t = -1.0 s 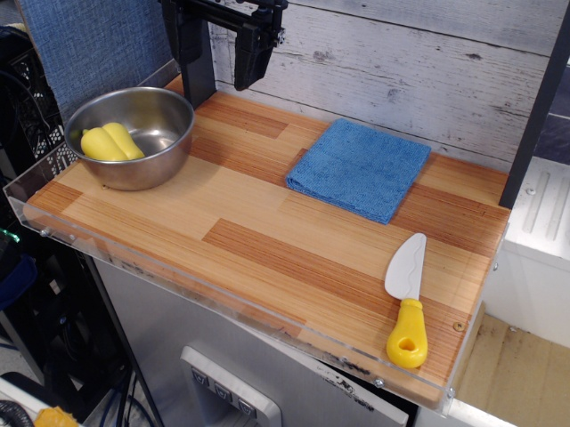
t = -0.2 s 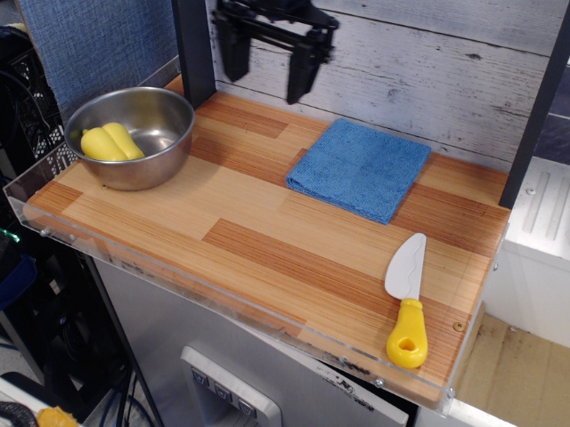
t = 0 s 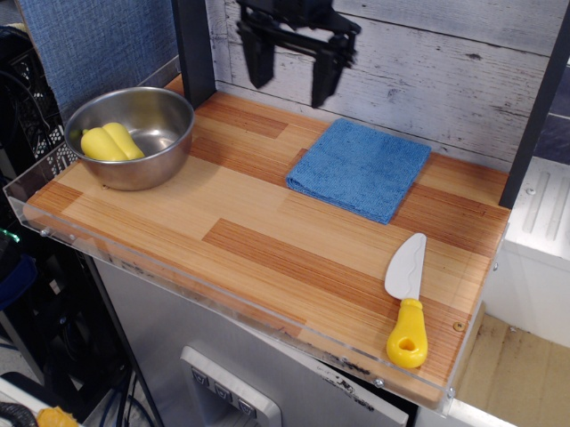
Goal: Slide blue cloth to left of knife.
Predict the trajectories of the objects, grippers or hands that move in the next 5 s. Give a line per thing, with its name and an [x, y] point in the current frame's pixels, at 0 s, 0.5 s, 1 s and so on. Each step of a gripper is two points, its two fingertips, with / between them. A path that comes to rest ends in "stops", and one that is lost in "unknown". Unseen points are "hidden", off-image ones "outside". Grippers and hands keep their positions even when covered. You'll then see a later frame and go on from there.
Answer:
blue cloth: [360, 169] [360, 169] [360, 169] [360, 168] [361, 167] [362, 166] [362, 166] [357, 178] [350, 185] [339, 197] [325, 211]
black gripper: [259, 87]/[317, 108] [296, 116]/[350, 136] [319, 147]/[371, 167] [320, 164]/[370, 185] [321, 174]/[370, 195] [322, 174]/[369, 194] [322, 175]/[369, 197] [316, 185]/[364, 207] [308, 192]/[356, 215] [296, 203]/[345, 227] [282, 217]/[330, 243]

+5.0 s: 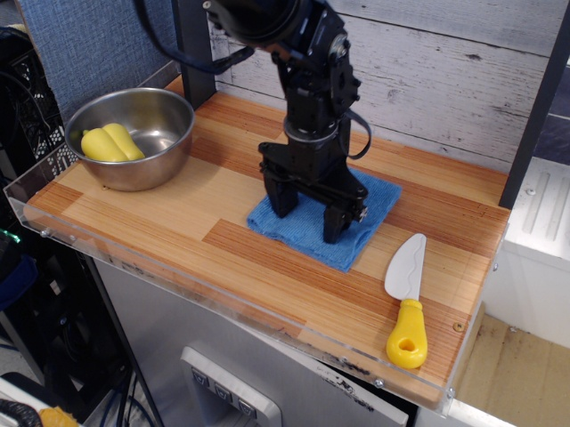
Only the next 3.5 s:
blue cloth: [325, 211] [309, 226] [293, 241] [286, 248] [285, 249] [305, 230] stops
black gripper: [282, 217]/[330, 243] [265, 230]/[313, 258] [248, 244]/[296, 273] [243, 248]/[290, 278] [246, 244]/[297, 270] [249, 155]/[307, 180] [222, 111]/[285, 140] [218, 122]/[280, 150]

